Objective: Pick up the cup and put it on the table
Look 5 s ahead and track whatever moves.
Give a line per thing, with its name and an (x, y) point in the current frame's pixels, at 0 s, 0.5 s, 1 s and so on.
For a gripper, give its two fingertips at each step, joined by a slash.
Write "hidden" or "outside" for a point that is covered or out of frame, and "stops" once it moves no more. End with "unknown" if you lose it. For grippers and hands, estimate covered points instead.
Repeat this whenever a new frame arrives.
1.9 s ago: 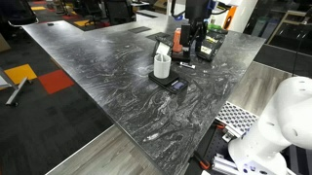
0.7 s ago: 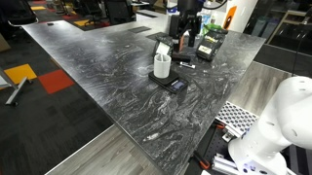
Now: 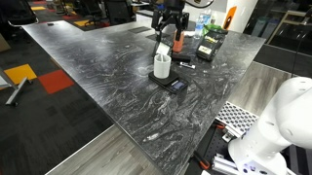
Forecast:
gripper: (176, 40)/(159, 41) (176, 40)/(159, 41) (178, 37)/(162, 38) (185, 30)/(169, 29) (187, 26)/(172, 23) (178, 33)/(164, 32) (172, 37)/(159, 38) (170, 37)/(156, 38) (168, 35)/(154, 36) (166, 36)/(152, 38) (164, 43)/(150, 44)

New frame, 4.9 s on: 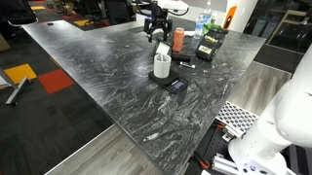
white mug with utensil: (162, 66) (162, 66) (162, 66) (162, 66) (162, 66) (162, 66) (161, 66) (160, 64) (159, 62) (156, 59) (150, 65)
gripper: (164, 41)/(151, 42) (164, 48)/(150, 49) (165, 53)/(150, 54) (166, 55)/(151, 56) (167, 56)/(152, 57) (167, 59)/(152, 60) (162, 61)/(155, 62) (159, 61)/(157, 61) (158, 59)/(156, 59) (156, 52)/(153, 52) (147, 61)/(144, 61)

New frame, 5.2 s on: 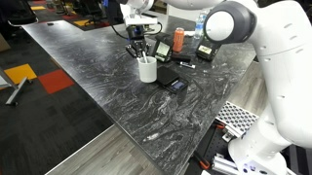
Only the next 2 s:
white mug with utensil: (148, 69) (146, 73) (142, 74) (139, 74) (139, 75)
gripper: (145, 65)/(142, 66) (141, 68)/(138, 69) (136, 69)/(134, 70) (134, 70)/(131, 71) (138, 65)/(129, 69)

